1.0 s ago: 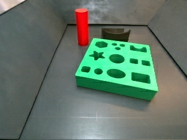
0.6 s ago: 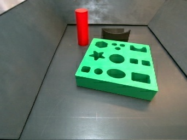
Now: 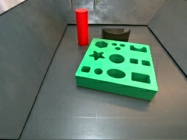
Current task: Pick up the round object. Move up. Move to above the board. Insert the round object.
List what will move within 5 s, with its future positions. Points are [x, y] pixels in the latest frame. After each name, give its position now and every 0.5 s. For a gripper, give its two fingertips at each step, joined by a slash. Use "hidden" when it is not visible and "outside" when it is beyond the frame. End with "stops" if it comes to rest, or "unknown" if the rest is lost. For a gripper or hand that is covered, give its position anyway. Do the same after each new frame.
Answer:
red cylinder: [82, 27] [82, 27] [82, 27] [82, 27] [83, 27] [84, 22] [85, 12] hidden hidden hidden [87, 2]
gripper: [94, 10]/[74, 10] [92, 21]/[73, 20] [93, 22]/[74, 21] [87, 21]/[79, 21] [88, 21]/[80, 21] [89, 14]/[80, 15] [89, 2]/[80, 2] outside outside outside outside

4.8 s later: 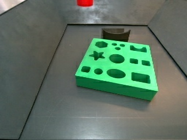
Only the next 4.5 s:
red cylinder: [85, 1] [90, 4] [99, 12] [111, 17] [121, 23] [128, 31] [125, 33] [122, 35] [120, 39] [118, 41]
gripper: outside outside outside [122, 3]/[107, 3] [131, 9]/[116, 9] [136, 24]/[122, 24] [133, 26]/[120, 26] [131, 28]/[118, 28] [128, 31]/[116, 30] [125, 42]/[114, 41]

